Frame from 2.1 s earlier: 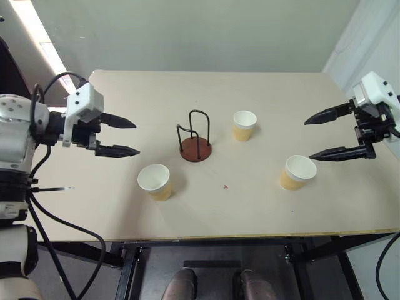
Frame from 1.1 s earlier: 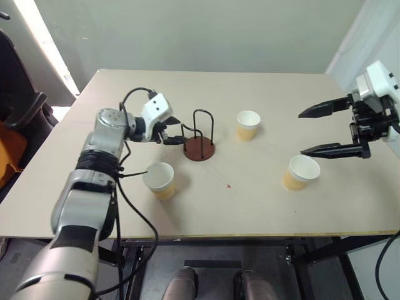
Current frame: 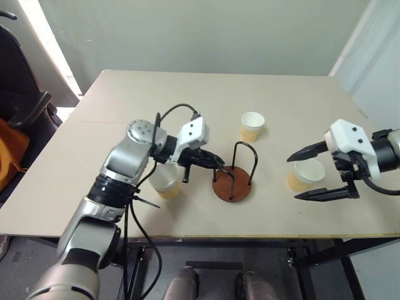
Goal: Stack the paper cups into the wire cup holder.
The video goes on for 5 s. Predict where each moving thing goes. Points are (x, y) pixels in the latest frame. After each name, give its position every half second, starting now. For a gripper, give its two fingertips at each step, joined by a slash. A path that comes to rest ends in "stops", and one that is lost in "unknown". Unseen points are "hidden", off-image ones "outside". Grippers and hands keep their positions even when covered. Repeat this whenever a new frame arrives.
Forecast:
wire cup holder with wooden base: (233, 175) (233, 178) (232, 180) (232, 181) (229, 181) (226, 182) stops
yellow and white paper cup: (305, 174) (305, 174) (305, 174) (304, 174) (300, 167) (287, 142) (248, 141) (236, 156) (224, 175) stops
yellow and white paper cup: (251, 127) (251, 127) (251, 127) (251, 127) (247, 126) (243, 126) (243, 126) (243, 126) (241, 126) (243, 125) (246, 120)
yellow and white paper cup: (164, 181) (164, 181) (163, 182) (163, 183) (159, 184) (154, 186) stops
left gripper: (224, 164)/(224, 167) (213, 157)/(212, 170) (197, 147)/(195, 173) (164, 119)/(161, 157) (158, 127)/(157, 162) (153, 122)/(154, 158) (152, 125)/(153, 160) (152, 124)/(156, 158) (153, 110)/(165, 140) (161, 116)/(173, 145) (160, 119)/(171, 149)
right gripper: (287, 161)/(294, 197) (296, 159)/(300, 193) (308, 156)/(309, 187) (305, 161)/(304, 186) (296, 165)/(295, 180) (293, 147)/(289, 154) (257, 147)/(255, 155) (246, 144)/(246, 156) (240, 97)/(245, 125) (244, 122)/(245, 136) (249, 122)/(249, 127)

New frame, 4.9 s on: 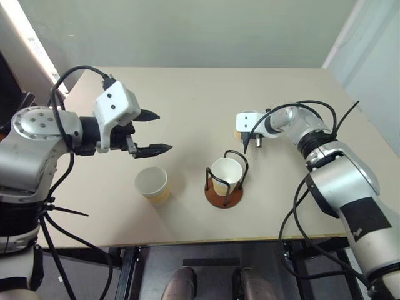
wire cup holder with wooden base: (225, 182) (224, 182) (221, 181) (221, 180) (221, 180) (221, 180) (221, 180) (223, 180) (229, 180) (229, 180) (238, 183)
yellow and white paper cup: (226, 176) (226, 176) (221, 175) (220, 175) (220, 175) (221, 176) (222, 176) (223, 176) (231, 176) (231, 176) (241, 179)
yellow and white paper cup: (245, 125) (248, 107) (244, 126) (232, 144) (229, 157) (223, 172) (223, 172) (224, 172) (231, 172) (231, 172) (242, 176)
yellow and white paper cup: (153, 186) (153, 185) (149, 186) (149, 185) (149, 185) (150, 184) (150, 184) (151, 184) (155, 178) (206, 146) (223, 144)
left gripper: (160, 118)/(173, 147) (162, 128)/(166, 162) (163, 144)/(156, 181) (157, 142)/(153, 178) (152, 141)/(149, 177) (147, 140)/(144, 173) (153, 154)/(144, 181) (159, 166)/(154, 178) (161, 162)/(161, 164) (217, 126)/(215, 131) (235, 125)/(233, 130)
right gripper: (248, 126)/(248, 131) (255, 111)/(251, 121) (261, 123)/(254, 142) (247, 141)/(242, 158) (240, 144)/(241, 163) (227, 117)/(241, 152) (213, 121)/(215, 156) (214, 122)/(214, 159) (252, 144)/(255, 179) (342, 131)/(329, 167) (336, 140)/(331, 179)

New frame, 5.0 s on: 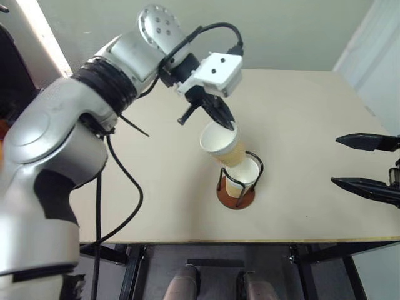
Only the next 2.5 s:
yellow and white paper cup: (223, 144) (239, 149) (240, 154) (246, 171) (242, 172) (242, 173)
left gripper: (235, 125)/(233, 130) (253, 132)/(251, 137) (256, 139)/(253, 144) (259, 140)/(242, 154) (215, 122)/(204, 143) (151, 110)/(149, 133)
right gripper: (336, 140)/(331, 179) (336, 141)/(329, 179) (332, 143)/(325, 181) (333, 142)/(325, 179) (315, 142)/(311, 176) (306, 143)/(303, 173)

